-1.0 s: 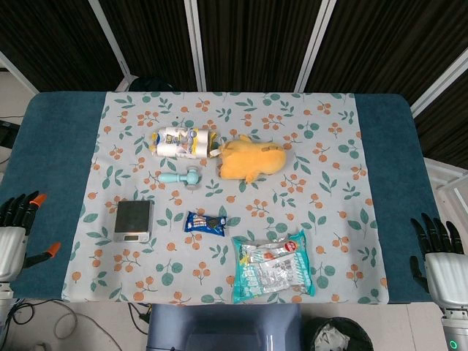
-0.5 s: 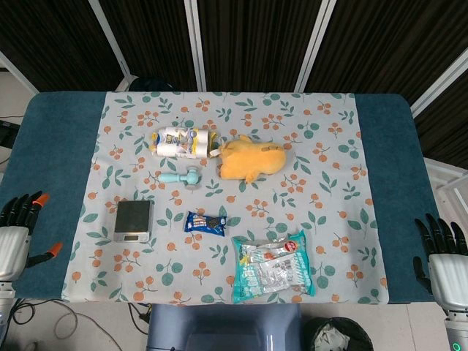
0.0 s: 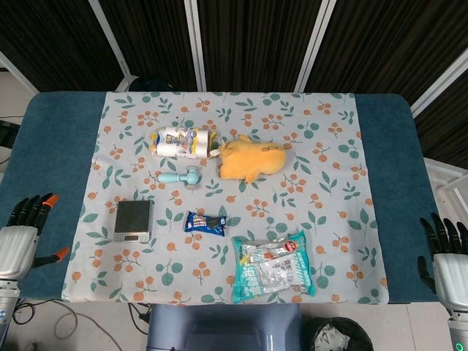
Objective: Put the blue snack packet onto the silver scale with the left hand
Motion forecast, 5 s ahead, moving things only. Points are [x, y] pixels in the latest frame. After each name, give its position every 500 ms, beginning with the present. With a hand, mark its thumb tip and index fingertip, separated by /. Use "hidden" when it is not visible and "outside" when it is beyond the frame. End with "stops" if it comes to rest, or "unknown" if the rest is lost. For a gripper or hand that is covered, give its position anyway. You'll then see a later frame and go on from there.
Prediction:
blue snack packet: [205, 224] [205, 224] [205, 224] [205, 224] [205, 224] [205, 224] [205, 223] [201, 215] [182, 202] [150, 199] [132, 205]
left robot hand: [69, 249]/[58, 196] [107, 229]/[107, 173] [151, 231]/[161, 181] [183, 238]/[202, 192] [199, 241]/[216, 200] [205, 241]/[224, 207] [208, 237]/[223, 208] [205, 230]/[219, 202] [187, 216]/[200, 189] [156, 211]/[166, 185] [139, 217]/[148, 190]

